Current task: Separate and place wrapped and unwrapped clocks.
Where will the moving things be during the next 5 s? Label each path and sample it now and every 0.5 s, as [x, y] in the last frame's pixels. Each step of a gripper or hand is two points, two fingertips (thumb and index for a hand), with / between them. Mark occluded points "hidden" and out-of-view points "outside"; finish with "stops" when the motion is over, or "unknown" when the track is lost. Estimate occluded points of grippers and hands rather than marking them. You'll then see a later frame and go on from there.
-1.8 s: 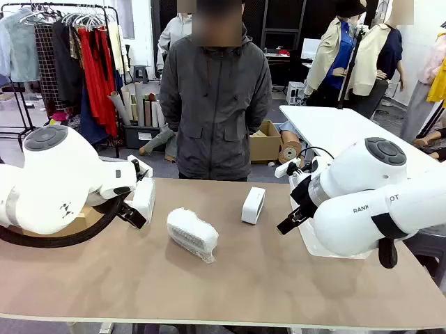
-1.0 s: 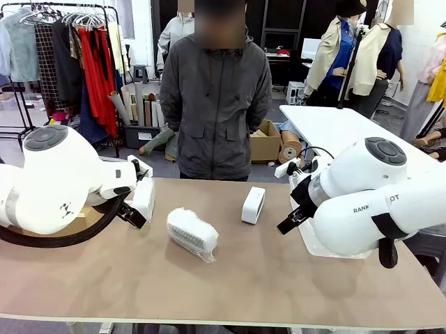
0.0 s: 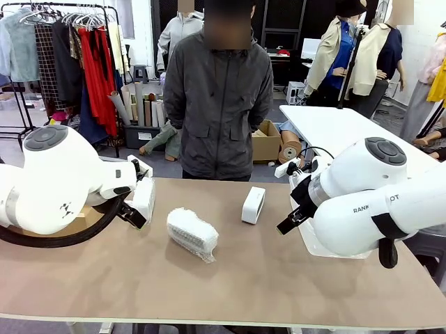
hand on the left: outside outside outside outside outside outside outside outside [190, 172]/[187, 175] [191, 179]/[187, 183] [192, 181]/[187, 186]
robot's left gripper: [140, 228]/[118, 213] [140, 228]/[118, 213] [147, 233]/[126, 216] [137, 213]/[123, 196] [117, 186]/[115, 166] [110, 181]/[111, 161] [109, 182]/[110, 162] [109, 182]/[110, 162] [108, 183]/[111, 162] [89, 166]/[100, 147] [70, 147]/[80, 128]
robot's right gripper: [302, 215]/[281, 231] [302, 215]/[281, 231] [288, 223]/[269, 240] [286, 195]/[271, 211] [286, 171]/[280, 186] [286, 169]/[284, 185] [286, 170]/[284, 186] [287, 170]/[285, 186] [286, 169]/[285, 185] [291, 147]/[292, 162] [299, 133]/[299, 148]

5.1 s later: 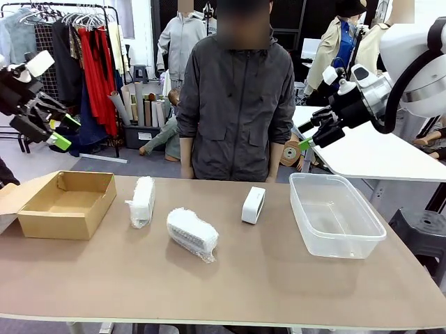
hand on the left: [192, 182]/[187, 186] [194, 182]/[190, 186] [185, 179]/[180, 182] [182, 169]/[174, 175] [178, 158]/[167, 168] [175, 148]/[160, 161] [173, 150]/[157, 162] [170, 151]/[154, 164] [170, 152]/[154, 165] [171, 151]/[156, 163] [173, 150]/[158, 162]
robot's left gripper: [67, 146]/[77, 128] [63, 146]/[74, 128] [64, 147]/[75, 130] [63, 147]/[74, 130] [63, 147]/[74, 130] [63, 147]/[74, 130] [63, 147]/[74, 130] [63, 147]/[74, 130] [63, 147]/[74, 130] [63, 147]/[74, 130] [80, 146]/[81, 130]

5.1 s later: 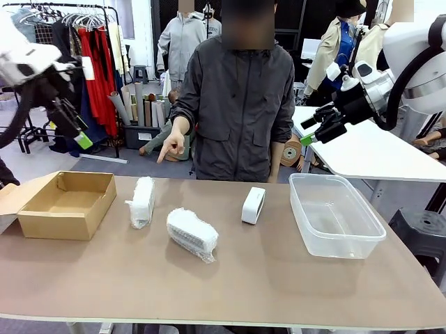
robot's left gripper: [87, 146]/[84, 130] [107, 168]/[98, 154] [113, 170]/[104, 157] [110, 177]/[98, 162] [132, 191]/[110, 177] [148, 200]/[125, 186] [150, 200]/[127, 186] [152, 194]/[125, 185] [157, 190]/[130, 187] [158, 198]/[132, 195] [155, 206]/[131, 203]

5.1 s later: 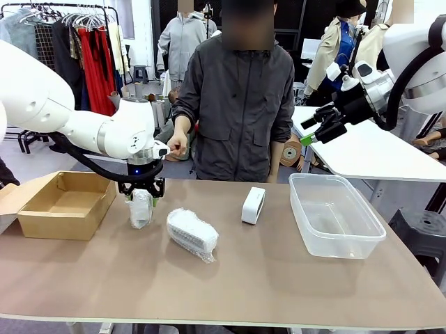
bubble-wrapped white clock: [142, 202] [141, 200] [131, 178] [130, 145] [134, 129] [134, 124] [134, 125] [130, 122] [123, 118] [94, 115] [69, 141]
hand on the left: [176, 148]/[163, 157] [194, 173]/[190, 175] [193, 173]/[190, 177] outside outside outside outside outside outside outside outside
robot's left gripper: [154, 206]/[132, 204] [150, 204]/[135, 203] [141, 183]/[125, 180] [139, 150]/[122, 147] [144, 125]/[127, 122] [146, 126]/[128, 123] [146, 126]/[128, 123] [146, 126]/[128, 123] [137, 123]/[119, 120] [104, 114]/[87, 110] [74, 147]/[57, 141]

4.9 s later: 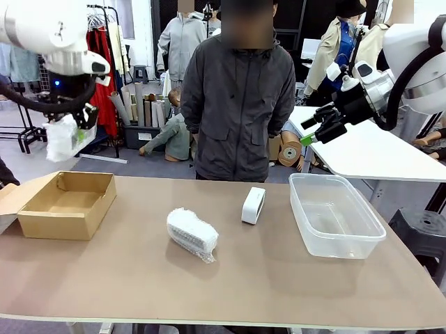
bubble-wrapped white clock: [70, 137] [63, 157] [64, 159] [64, 172] [60, 192] [63, 199] [59, 200] [57, 200] [57, 196] stops
robot's left gripper: [78, 140]/[60, 135] [71, 160]/[54, 153] [73, 160]/[56, 154] [73, 178]/[56, 172] [67, 196]/[50, 191] [70, 201]/[54, 197] [66, 202]/[50, 198] [63, 205]/[48, 201] [66, 203]/[44, 196] [69, 192]/[41, 183] [73, 182]/[44, 176]

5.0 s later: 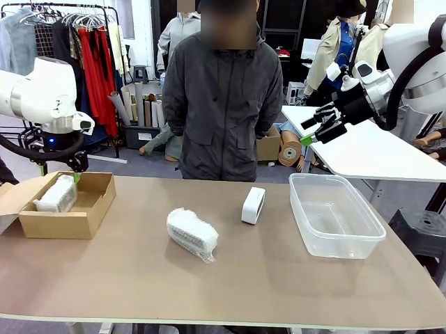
hand on the left: outside outside outside outside outside outside outside outside [181, 150]/[174, 149] [201, 141]/[194, 143] [213, 153]/[197, 162]
robot's left gripper: [73, 182]/[44, 176] [74, 184]/[45, 177] [81, 179]/[57, 171] [93, 156]/[80, 154] [85, 134]/[88, 126] [84, 125]/[91, 109] [85, 125]/[91, 109] [85, 125]/[91, 109] [81, 136]/[90, 122] [79, 139]/[90, 126] [80, 140]/[91, 127]

